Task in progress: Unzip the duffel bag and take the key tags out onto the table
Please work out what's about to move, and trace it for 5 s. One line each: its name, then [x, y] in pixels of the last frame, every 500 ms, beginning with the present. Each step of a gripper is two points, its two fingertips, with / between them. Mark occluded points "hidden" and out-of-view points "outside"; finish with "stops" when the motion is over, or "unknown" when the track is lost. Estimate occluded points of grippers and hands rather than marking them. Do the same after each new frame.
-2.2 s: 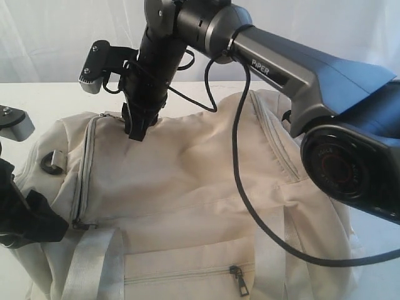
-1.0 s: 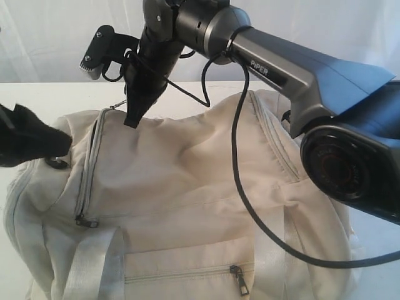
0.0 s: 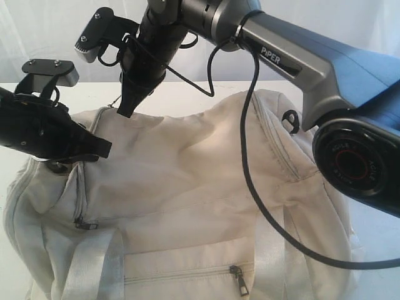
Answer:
beige duffel bag: [184, 201] [183, 200] [182, 198] [182, 194] [182, 191] [182, 191] [183, 192] [183, 195] stops
robot's left gripper: [99, 152]/[104, 152] [90, 149]/[95, 150] [87, 149]/[92, 150] [84, 149]/[89, 150] [82, 151]/[87, 152] [82, 151]/[87, 152] [82, 151]/[87, 152] [82, 151]/[87, 152] [82, 152]/[87, 153] [80, 157]/[85, 158] [80, 158]/[84, 159]
robot's right gripper: [130, 97]/[130, 97] [154, 90]/[154, 90] [195, 91]/[196, 91] [222, 63]/[223, 62] [254, 57]/[254, 56] [292, 66]/[293, 66] [295, 86]/[296, 86] [316, 120]/[317, 120] [343, 185]/[344, 184] [304, 198]/[338, 176] [246, 96]/[279, 83]

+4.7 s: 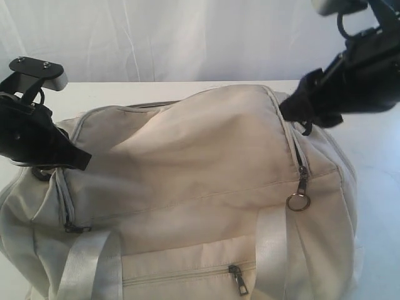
beige duffel bag: [182, 197] [182, 198] [182, 198] [182, 197] [182, 200] [182, 204] stops
robot's left gripper: [80, 158]/[85, 159] [79, 159]/[84, 160] [79, 160]/[84, 161] [66, 142]/[71, 143] [55, 147]/[69, 150] [34, 131]/[71, 139] [98, 164]/[107, 167] [126, 205]/[127, 205] [138, 281]/[138, 283] outside outside
robot's right gripper: [282, 116]/[320, 99] [236, 105]/[266, 93] [237, 122]/[239, 122] [240, 114]/[241, 113] [266, 182]/[267, 181] [290, 259]/[291, 257] outside outside [284, 269]/[311, 237] [286, 157]/[309, 145] [235, 221]/[246, 216]

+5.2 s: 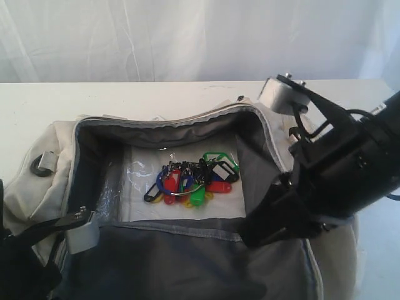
bunch of colourful key tags: [193, 180] [193, 180] [193, 180] [193, 180] [193, 180] [192, 180] [192, 177] [186, 163] [182, 127] [208, 87] [278, 58]
robot's left gripper: outside outside [37, 207]/[39, 209] [23, 229]/[25, 231] [32, 242]/[33, 245] [34, 267]/[36, 269] [36, 267]/[37, 270] [36, 267]/[38, 270] [36, 267]/[38, 270] [38, 264]/[40, 266] [39, 262]/[41, 265]
robot's right gripper: [241, 243]/[247, 238] [284, 297]/[284, 295] [319, 272]/[321, 271] [275, 159]/[275, 159] [190, 173]/[193, 170] [174, 202]/[188, 170] [180, 196]/[189, 175] [182, 168]/[185, 161] [181, 128]/[185, 122] [194, 91]/[200, 84] [296, 49]/[304, 42]

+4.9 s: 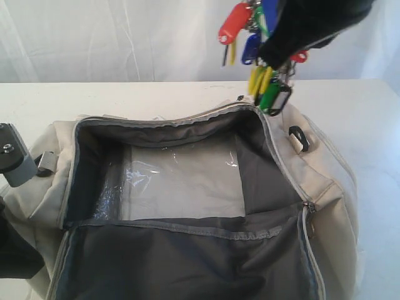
bunch of colourful key tags: [263, 53] [374, 86] [363, 152] [353, 182] [357, 188] [359, 191] stops
robot's left gripper: [39, 262]/[41, 265] [38, 263]/[40, 266] [32, 239]/[34, 241] [33, 236]/[35, 239] [34, 236]/[35, 238] [35, 242]/[36, 245] outside outside outside outside outside
robot's right gripper: [276, 51]/[283, 43] [382, 89]/[391, 84] [365, 157]/[373, 154] [333, 181]/[340, 179] [325, 180]/[358, 171] [392, 122]/[394, 122] outside stops

